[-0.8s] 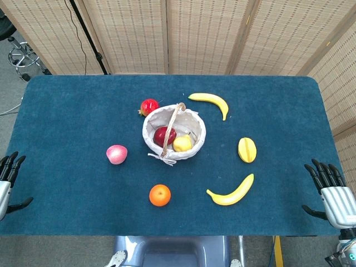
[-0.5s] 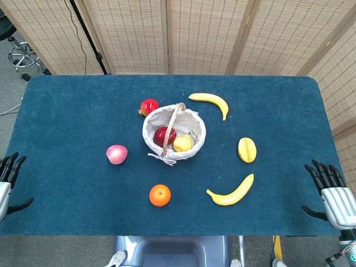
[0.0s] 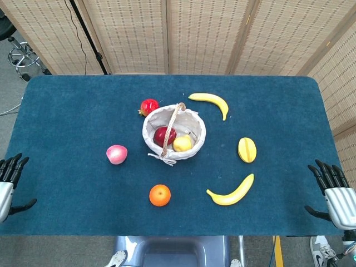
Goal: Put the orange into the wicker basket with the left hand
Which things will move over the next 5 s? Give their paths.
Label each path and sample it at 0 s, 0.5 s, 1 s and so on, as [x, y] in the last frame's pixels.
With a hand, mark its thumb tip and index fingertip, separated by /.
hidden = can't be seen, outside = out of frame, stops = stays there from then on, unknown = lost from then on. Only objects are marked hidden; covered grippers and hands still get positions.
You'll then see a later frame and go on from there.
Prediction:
orange: [160, 195] [160, 195] [160, 195] [160, 195] [154, 188] [129, 172] [107, 146] [129, 130] [150, 127] [163, 122] [169, 118]
left hand: [37, 200]/[29, 157] [91, 215]/[95, 172] [135, 217]/[147, 177] [154, 215]/[169, 177] [154, 202]/[163, 178] [134, 181]/[138, 165] [113, 153]/[114, 137] [134, 135]/[133, 119] [152, 137]/[152, 110] [142, 140]/[142, 102] [100, 148]/[100, 107]
right hand: [305, 206]/[308, 165] [304, 206]/[309, 165] [310, 205]/[317, 164] [317, 205]/[325, 164] [318, 207]/[328, 165] [317, 208]/[327, 165] [315, 209]/[324, 167] [314, 211]/[323, 169] [316, 212]/[325, 170] [314, 212]/[323, 170] [309, 210]/[316, 169]

